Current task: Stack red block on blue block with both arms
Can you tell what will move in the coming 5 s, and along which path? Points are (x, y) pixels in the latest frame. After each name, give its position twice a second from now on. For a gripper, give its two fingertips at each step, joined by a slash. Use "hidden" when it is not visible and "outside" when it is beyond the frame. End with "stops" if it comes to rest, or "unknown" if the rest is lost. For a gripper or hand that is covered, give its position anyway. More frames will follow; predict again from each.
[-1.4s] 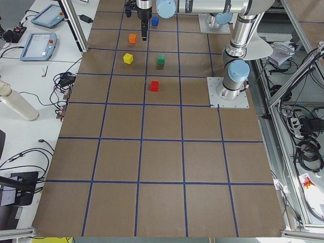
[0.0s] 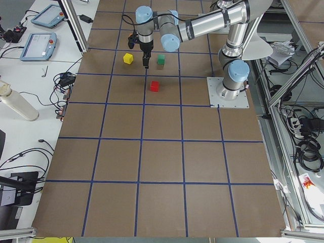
red block: (154, 86) (154, 86) (154, 86) (154, 85) (151, 83) (147, 70) (146, 50) (151, 44) (154, 42) stops
left gripper: (146, 68)/(146, 63) (149, 76)/(149, 71) (152, 84)/(153, 78) (154, 88)/(154, 83) (152, 86)/(150, 81) (150, 74)/(147, 69) (149, 53)/(146, 49) (154, 48)/(152, 43) (156, 45)/(154, 40) (153, 44)/(153, 39) (151, 43)/(151, 38)

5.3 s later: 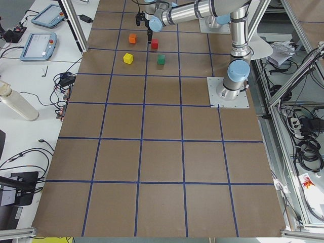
red block: (154, 44) (154, 44) (154, 44) (154, 44) (154, 44) (154, 44) (154, 43) (153, 32) (152, 20) (153, 18) (154, 16)
right gripper: outside outside outside (153, 32)/(155, 27) (152, 39)/(154, 34) (152, 42)/(155, 38) (153, 45)/(155, 41) (152, 33)/(154, 30) (151, 22)/(154, 19) (152, 19)/(154, 16) (153, 18)/(155, 15)

